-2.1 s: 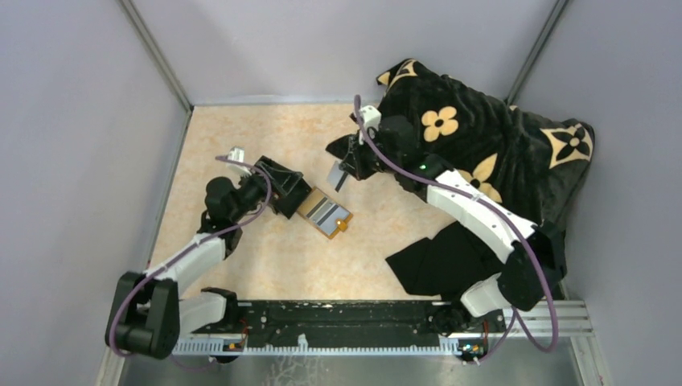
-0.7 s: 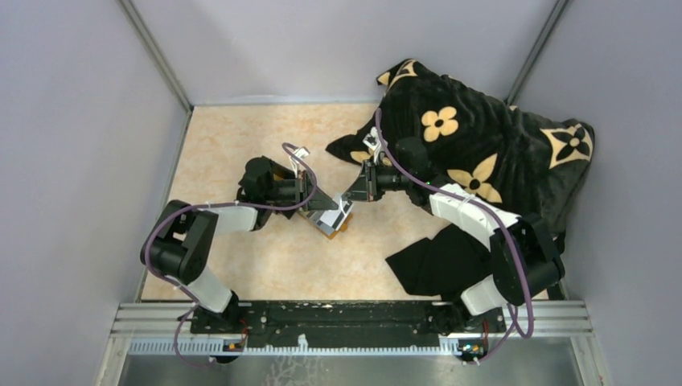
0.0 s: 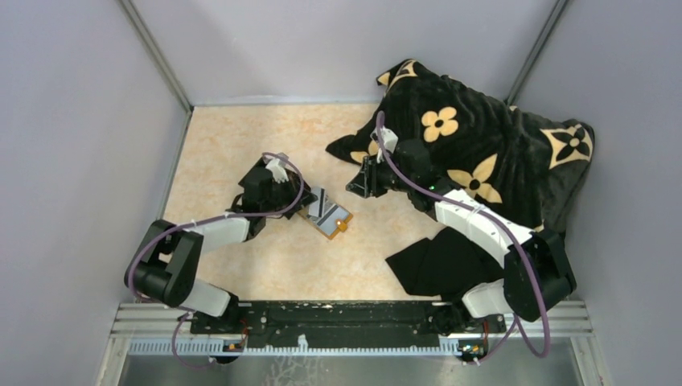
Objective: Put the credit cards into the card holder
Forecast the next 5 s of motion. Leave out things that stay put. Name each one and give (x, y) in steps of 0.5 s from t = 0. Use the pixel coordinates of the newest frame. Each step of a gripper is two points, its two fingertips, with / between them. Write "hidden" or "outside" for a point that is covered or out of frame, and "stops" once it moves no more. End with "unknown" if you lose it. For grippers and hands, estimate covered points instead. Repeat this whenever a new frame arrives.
gray credit card with black stripe: (318, 202) (289, 186) hidden hidden hidden hidden hidden hidden hidden hidden hidden
black open card box: (280, 187) (280, 187) (279, 188) (274, 191) (270, 194) stops
robot's left gripper: (316, 196)/(316, 196) (284, 182)/(284, 182) (270, 189)/(270, 189) (257, 193)/(257, 193) (250, 192)/(250, 192) (245, 195)/(245, 195) (241, 189)/(241, 189) (246, 180)/(246, 180) (247, 182)/(247, 182) (251, 183)/(251, 183) (243, 182)/(243, 182)
robot's right gripper: (347, 186)/(354, 183) (345, 190)/(353, 187) (340, 195)/(347, 192) (319, 215)/(326, 210) (318, 234)/(324, 229) (321, 230)/(327, 226) (337, 216)/(342, 213) (322, 236)/(326, 232) (321, 241)/(324, 238) (319, 238)/(329, 230) (308, 231)/(311, 229)

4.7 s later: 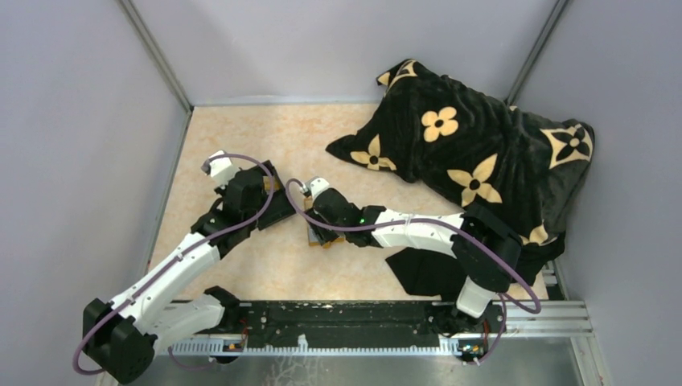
robot's left gripper: (247, 182)/(247, 182) (240, 181)/(240, 181) (240, 183)/(240, 183) (243, 185)/(243, 185) (260, 187)/(260, 187) (302, 185)/(302, 185) (322, 195)/(322, 195) (328, 195)/(328, 195) stops
robot's right gripper: (315, 232)/(325, 224) (300, 237)/(301, 236) (313, 238)/(313, 238) (335, 230)/(335, 230) (345, 224)/(345, 224) (335, 207)/(347, 201) (342, 200)/(352, 197) (340, 196)/(346, 194) (338, 198)/(344, 197) stops

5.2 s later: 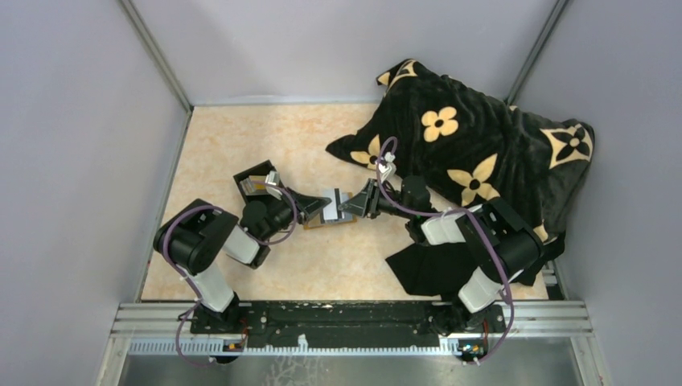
gray credit card with black stripe: (332, 204) (334, 203) (338, 192) (341, 189) hidden hidden hidden hidden hidden (360, 198) (359, 200)
robot's left gripper: (330, 199)/(330, 199) (333, 200)/(333, 199) (321, 191)/(323, 187) (315, 194)/(317, 193) (312, 204)/(315, 203) (311, 211)/(314, 210) stops
robot's right gripper: (339, 205)/(343, 205) (340, 207)/(340, 207) (343, 196)/(343, 196) (343, 195)/(343, 195) (346, 201)/(346, 201) (350, 204)/(350, 204) (354, 204)/(354, 204) (359, 201)/(359, 200) stops

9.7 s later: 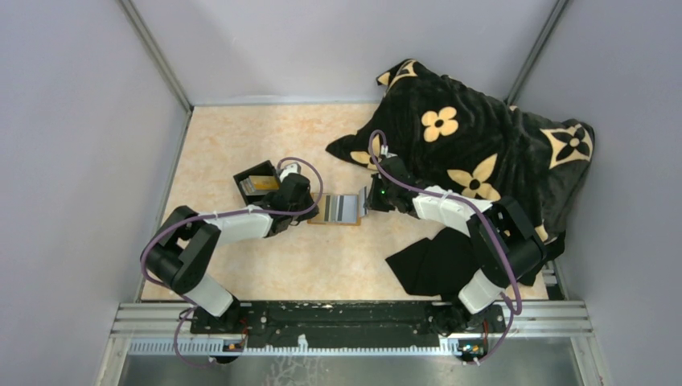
gray credit card with black stripe: (362, 202) (361, 202) (360, 202) (360, 203) (359, 204) (358, 205) (358, 205) (357, 206) (349, 200) (344, 197) (342, 200)
robot's right gripper: (366, 204)/(367, 204) (365, 204)/(365, 204) (364, 204)/(365, 204) (364, 205)/(365, 205) (362, 207)/(363, 207) (364, 207)/(364, 207) (363, 206)/(363, 207) (362, 207)/(362, 208) (356, 207)/(356, 207) (346, 205)/(346, 205) (345, 204)/(345, 204)

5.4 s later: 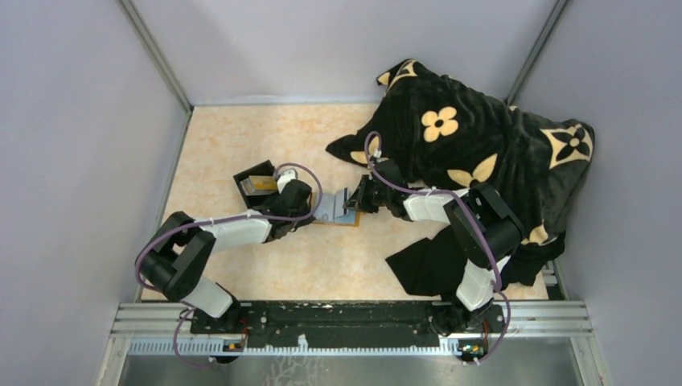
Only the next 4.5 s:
gray credit card with black stripe: (341, 203) (341, 205) (339, 206) (337, 206) (334, 208) (330, 209) stops
robot's left gripper: (308, 214)/(309, 214) (301, 218)/(303, 218) (291, 224)/(298, 222) (288, 224)/(295, 222) (288, 222)/(294, 220) stops
robot's right gripper: (345, 205)/(345, 205) (344, 208)/(344, 208) (343, 209)/(343, 209) (341, 209)/(341, 209) (338, 210)/(338, 210) (334, 212)/(334, 212) stops

